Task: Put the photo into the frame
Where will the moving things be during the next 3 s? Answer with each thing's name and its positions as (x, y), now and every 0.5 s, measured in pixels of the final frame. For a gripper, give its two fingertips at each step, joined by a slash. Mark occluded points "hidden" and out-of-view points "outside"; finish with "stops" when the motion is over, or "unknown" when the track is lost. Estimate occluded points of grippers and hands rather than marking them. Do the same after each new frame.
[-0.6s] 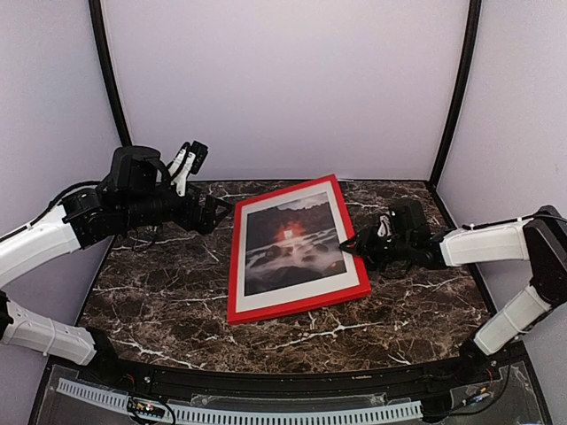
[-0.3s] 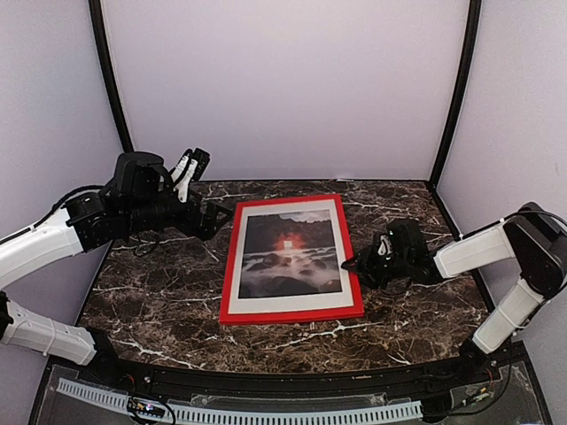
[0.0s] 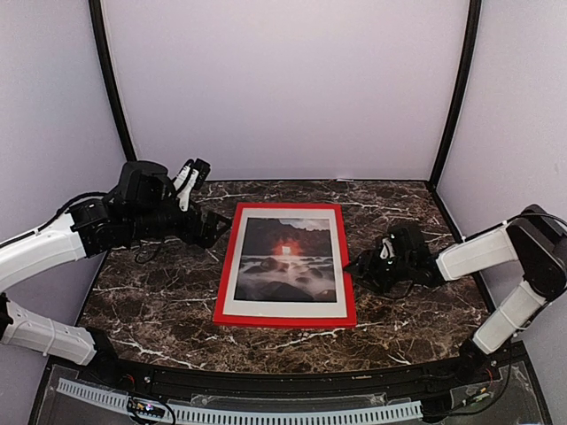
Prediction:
robot's left gripper: (200, 207)/(230, 223) (175, 219)/(209, 226) (140, 214)/(175, 214) (132, 210)/(167, 212) (125, 211)/(159, 212) stops
robot's right gripper: (345, 268)/(357, 279) (359, 235)/(383, 238) (374, 226)/(402, 222) (387, 208)/(422, 203) (401, 207)/(437, 205) (407, 205)/(442, 204) (410, 203)/(445, 202)

